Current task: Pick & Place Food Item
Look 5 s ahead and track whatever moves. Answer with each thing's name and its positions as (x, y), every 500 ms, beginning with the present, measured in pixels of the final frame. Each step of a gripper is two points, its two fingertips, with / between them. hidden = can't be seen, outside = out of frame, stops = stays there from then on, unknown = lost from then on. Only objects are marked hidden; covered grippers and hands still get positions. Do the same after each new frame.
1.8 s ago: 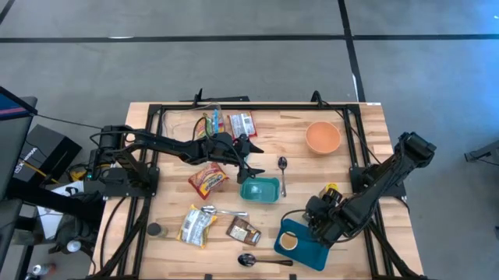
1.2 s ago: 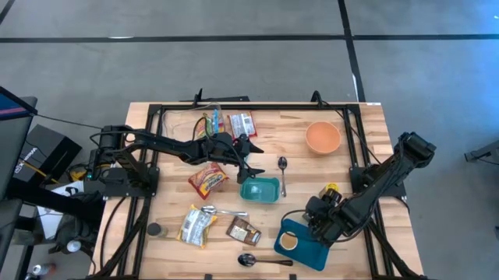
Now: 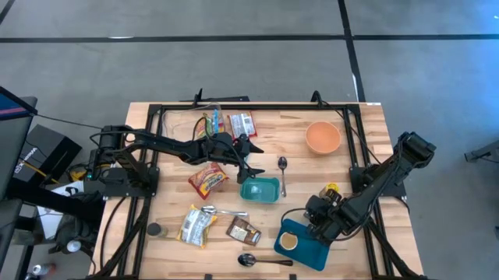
small dark packet: (310, 217) (310, 217) (310, 217) (312, 217) (314, 219) (313, 222) (308, 224) (303, 226) (301, 228) stops
robot's right gripper: (310, 215)/(313, 210) (310, 215)/(314, 209) (311, 214)/(314, 209) (312, 216)/(315, 211) (315, 218)/(318, 212) (315, 220)/(317, 214) (311, 225)/(312, 218) (304, 227)/(306, 220) (302, 229)/(304, 222) stops

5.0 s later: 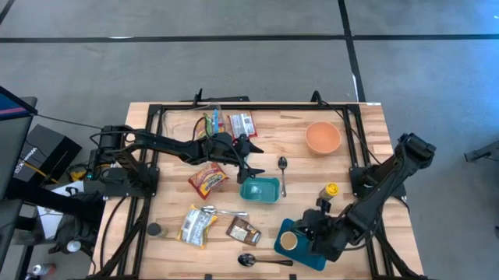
robot's right gripper: (300, 230)/(302, 223) (299, 232)/(301, 225) (297, 232)/(299, 225) (296, 233)/(299, 224) (296, 233)/(299, 224) (297, 234)/(300, 222) (301, 233)/(304, 219) (304, 228)/(308, 214) (305, 219)/(309, 209) (305, 206)/(307, 201) (310, 192)/(312, 187)

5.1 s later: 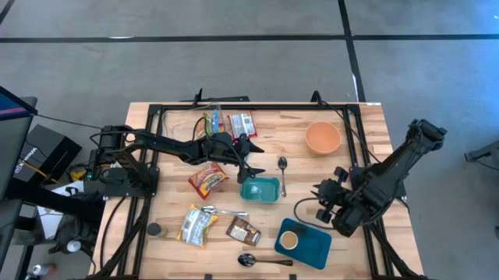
robot's right gripper: (311, 191)/(313, 186) (317, 194)/(319, 189) (331, 195)/(333, 191) (338, 191)/(340, 186) (340, 190)/(342, 186) (335, 188)/(342, 177) (329, 186)/(338, 174) (324, 186)/(332, 174) (326, 188)/(334, 176) (325, 190)/(333, 179) (329, 191)/(336, 179)

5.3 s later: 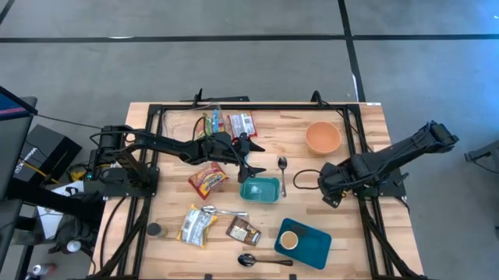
yellow-lidded spice jar: (334, 191) hidden hidden hidden hidden hidden hidden hidden hidden hidden (330, 215)
robot's right gripper: (331, 194)/(339, 182) (335, 197)/(343, 186) (333, 198)/(341, 187) (333, 198)/(341, 187) (333, 197)/(340, 188) (333, 196)/(339, 188) (333, 196)/(338, 188) (332, 196)/(338, 188) (330, 200)/(335, 191) (330, 208)/(333, 197) (334, 221)/(336, 209)

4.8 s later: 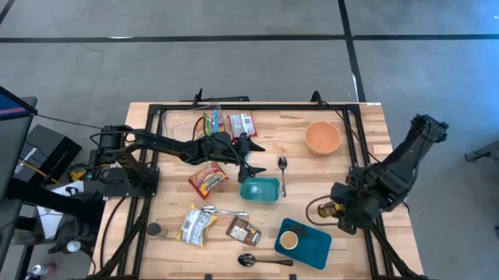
yellow-lidded spice jar: (330, 209) (330, 224) (326, 237) (323, 240) stops
robot's right gripper: (333, 216)/(335, 204) (333, 231)/(334, 219) (330, 244)/(331, 231) (325, 246)/(327, 233) (323, 245)/(325, 233) (323, 245)/(325, 233) (325, 247)/(327, 235) stops

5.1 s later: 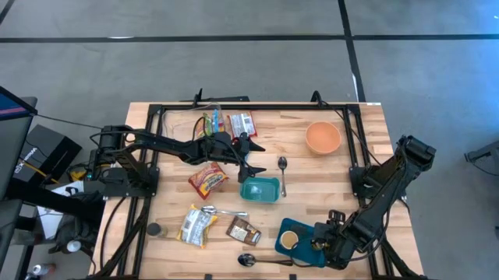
robot's right gripper: (324, 250)/(325, 237) (324, 249)/(326, 236) (324, 249)/(326, 236) (324, 250)/(325, 237) (323, 249)/(325, 234) (324, 250)/(326, 235) (326, 248)/(328, 233) (329, 243)/(331, 228) (330, 238)/(332, 223) (321, 228)/(324, 212) (308, 210)/(313, 194)

